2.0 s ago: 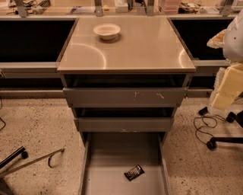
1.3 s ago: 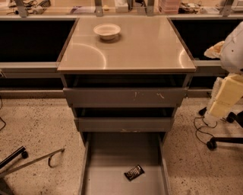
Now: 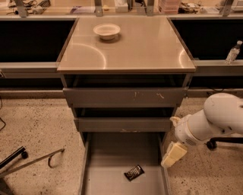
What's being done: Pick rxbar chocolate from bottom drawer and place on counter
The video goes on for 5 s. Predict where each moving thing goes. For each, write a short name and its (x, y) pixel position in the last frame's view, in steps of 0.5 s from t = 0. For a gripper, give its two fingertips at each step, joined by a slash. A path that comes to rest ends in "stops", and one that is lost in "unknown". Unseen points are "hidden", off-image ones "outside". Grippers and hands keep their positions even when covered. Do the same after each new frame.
robot gripper: (163, 165)/(171, 119) (160, 168)/(168, 124) (152, 178)/(161, 139) (147, 184)/(157, 149) (145, 187)/(155, 157) (142, 189)/(149, 158) (139, 187)/(146, 158) (130, 184)/(138, 156) (128, 180)/(137, 152) (129, 179)/(140, 152) (129, 179)/(140, 152)

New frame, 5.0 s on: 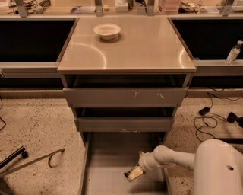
robot gripper: (129, 179)/(140, 152) (129, 180)/(139, 153) (130, 181)/(140, 154) (131, 182)/(141, 156) (131, 182)/(140, 158) (129, 184)/(139, 160) (129, 186)/(139, 161) (130, 186)/(140, 163) (131, 181)/(139, 165) (132, 177)/(137, 166) (134, 172)/(136, 169)

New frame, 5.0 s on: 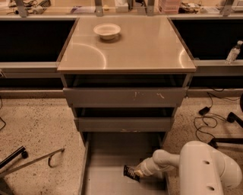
black rxbar chocolate bar: (132, 173) (134, 163) (136, 151) (136, 155) (136, 154) (140, 147) (145, 137) (145, 133) (147, 118) (152, 95) (156, 71)
robot gripper: (134, 172)/(136, 169) (136, 159)/(137, 157) (138, 147)/(139, 145) (138, 151)/(138, 149) (137, 150)/(138, 148) (143, 143)/(143, 141) (148, 134)/(148, 131) (148, 130)/(148, 127) (149, 113)/(150, 110) (153, 88)/(154, 85) (159, 62)/(159, 57)

